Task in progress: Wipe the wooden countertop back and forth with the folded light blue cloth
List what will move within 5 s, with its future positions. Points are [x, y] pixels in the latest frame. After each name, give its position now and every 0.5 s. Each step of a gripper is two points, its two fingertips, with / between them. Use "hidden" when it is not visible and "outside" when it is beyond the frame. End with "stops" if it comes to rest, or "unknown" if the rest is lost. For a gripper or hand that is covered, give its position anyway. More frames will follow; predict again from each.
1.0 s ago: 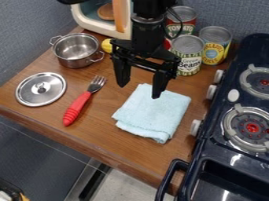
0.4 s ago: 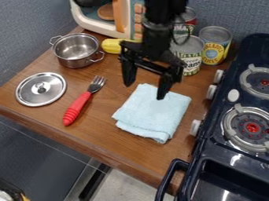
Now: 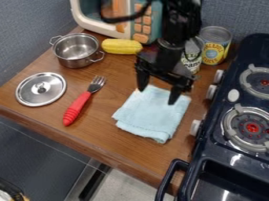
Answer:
folded light blue cloth: [152, 112] [151, 112] [150, 111] [150, 111] [150, 111] [152, 105] [158, 95] [158, 94] [144, 118] [144, 120] [153, 103]
black robot gripper: [141, 91]/[171, 104] [134, 103]/[164, 115] [128, 115]/[157, 125] [129, 112]/[156, 126] [130, 114]/[155, 126] [132, 106]/[156, 119] [139, 95]/[163, 108] [139, 96]/[163, 107] [123, 118]/[148, 132] [122, 120]/[147, 134] [133, 104]/[157, 116]

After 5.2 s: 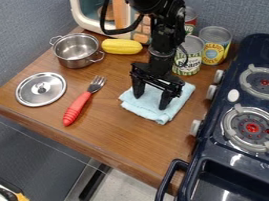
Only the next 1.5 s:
folded light blue cloth: [157, 97] [153, 101] [149, 104] [149, 104]
black robot gripper: [137, 98]/[161, 110] [132, 99]/[158, 111] [130, 91]/[158, 101] [130, 84]/[158, 94]

